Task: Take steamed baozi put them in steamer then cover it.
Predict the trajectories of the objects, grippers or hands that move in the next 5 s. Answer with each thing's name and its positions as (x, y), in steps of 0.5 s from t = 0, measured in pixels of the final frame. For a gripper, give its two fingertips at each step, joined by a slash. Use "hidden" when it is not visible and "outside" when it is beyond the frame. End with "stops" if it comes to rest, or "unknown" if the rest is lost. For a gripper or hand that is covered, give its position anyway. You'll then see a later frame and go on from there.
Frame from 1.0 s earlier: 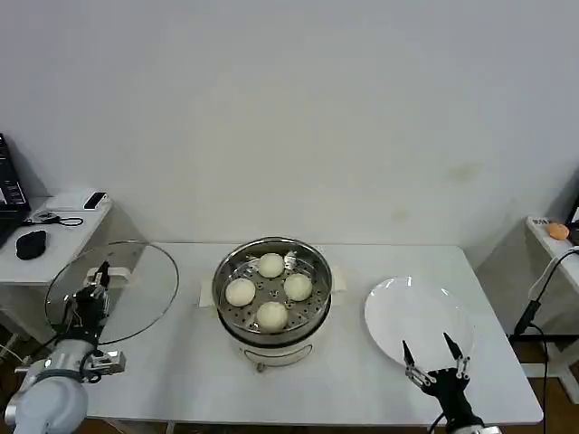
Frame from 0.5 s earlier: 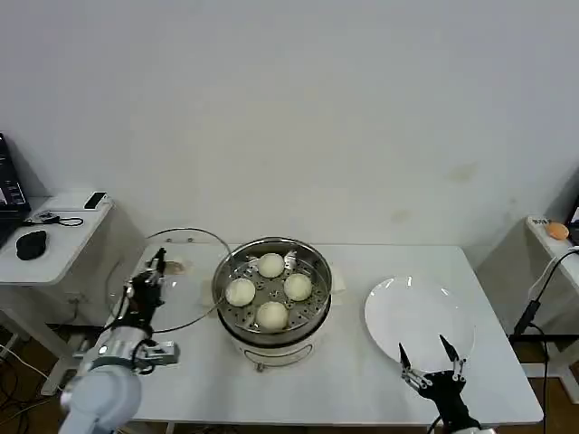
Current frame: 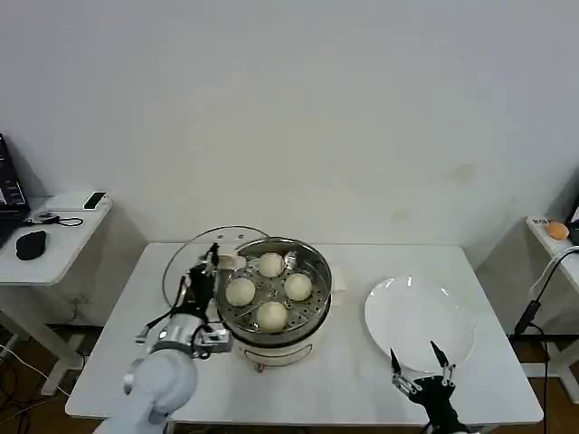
glass steamer lid: (225, 275) (241, 278) (258, 282) (271, 285) stops
robot's left gripper: (221, 248)/(221, 248) (259, 247)/(259, 247) (271, 257)/(271, 257) (275, 257)/(275, 257) (276, 258)/(276, 258) (272, 247)/(275, 270) (264, 248)/(268, 272) (246, 251)/(257, 276) (164, 276)/(199, 293) (113, 326)/(153, 324) (111, 347)/(151, 342)
robot's right gripper: (394, 345)/(429, 339) (391, 346)/(425, 339) (387, 347)/(421, 341) (384, 349)/(417, 342) (383, 349)/(416, 342) (380, 350)/(413, 343) (378, 351)/(411, 343) (373, 352)/(406, 344) (379, 352)/(412, 344) (389, 355)/(422, 346) (385, 360)/(417, 348)

